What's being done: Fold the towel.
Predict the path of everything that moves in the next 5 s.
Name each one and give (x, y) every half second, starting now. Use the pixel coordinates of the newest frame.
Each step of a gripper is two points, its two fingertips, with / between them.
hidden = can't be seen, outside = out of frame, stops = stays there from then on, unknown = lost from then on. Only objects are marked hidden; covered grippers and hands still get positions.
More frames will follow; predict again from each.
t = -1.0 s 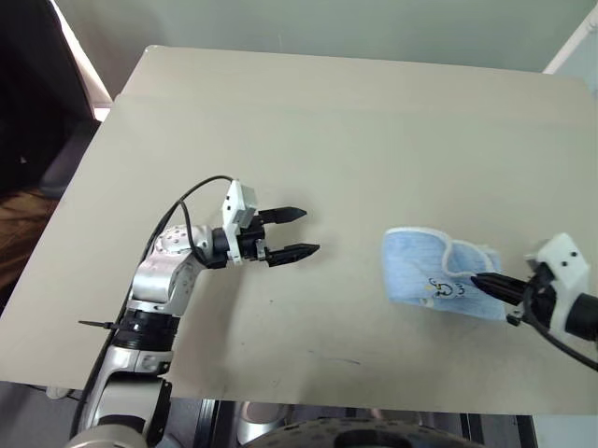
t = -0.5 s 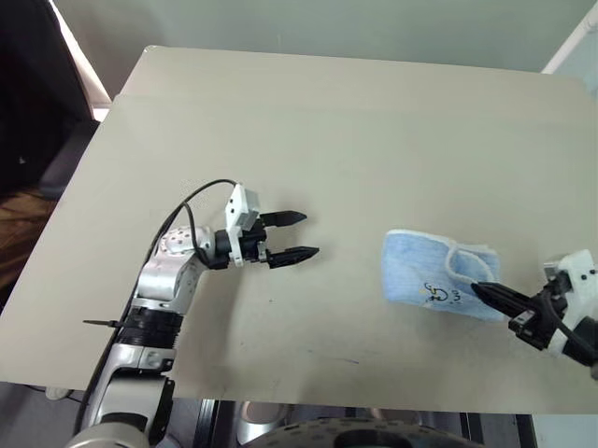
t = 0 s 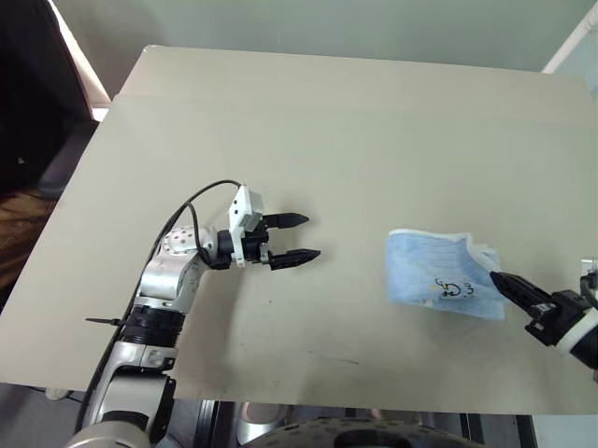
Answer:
light blue towel: (445, 273) (447, 273) (446, 273) (446, 273) (446, 273) (446, 275) (446, 276) (447, 278) (446, 278) (436, 273) (428, 272)
left gripper: (310, 218)/(321, 252) (310, 218)/(321, 252) (322, 202)/(335, 236) (397, 220)/(396, 223) (436, 258)/(435, 261) (443, 272)/(443, 281) (432, 239)/(434, 264) (384, 211)/(390, 249) (332, 211)/(344, 250) (326, 206)/(342, 245) (323, 212)/(341, 250)
right gripper: (490, 273)/(494, 273) (496, 276)/(502, 276) (519, 240)/(555, 236) (453, 220)/(456, 218) (458, 238)/(461, 236) (462, 246)/(469, 242) (473, 239)/(489, 230) (490, 247)/(513, 234) (507, 268)/(528, 261) (475, 281)/(494, 271) (448, 291)/(468, 279)

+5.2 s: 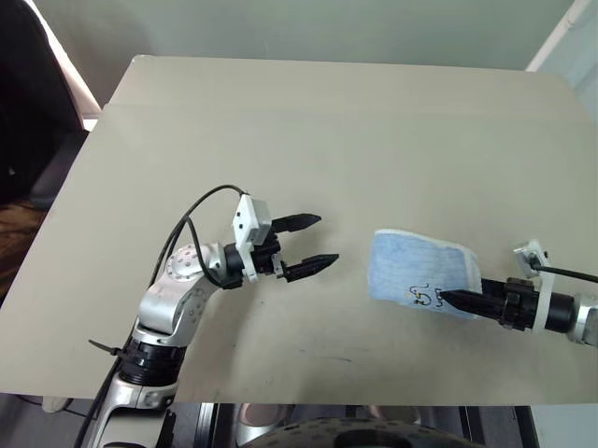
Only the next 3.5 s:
light blue towel: (424, 273) (424, 272) (455, 240) (542, 173) (570, 217) (569, 231) stops
right gripper: (438, 294)/(460, 281) (446, 283)/(453, 282) (480, 244)/(486, 245) (563, 179)/(567, 181) (586, 225)/(590, 227) (574, 245)/(577, 247) (574, 208)/(588, 211) (573, 165)/(596, 163)

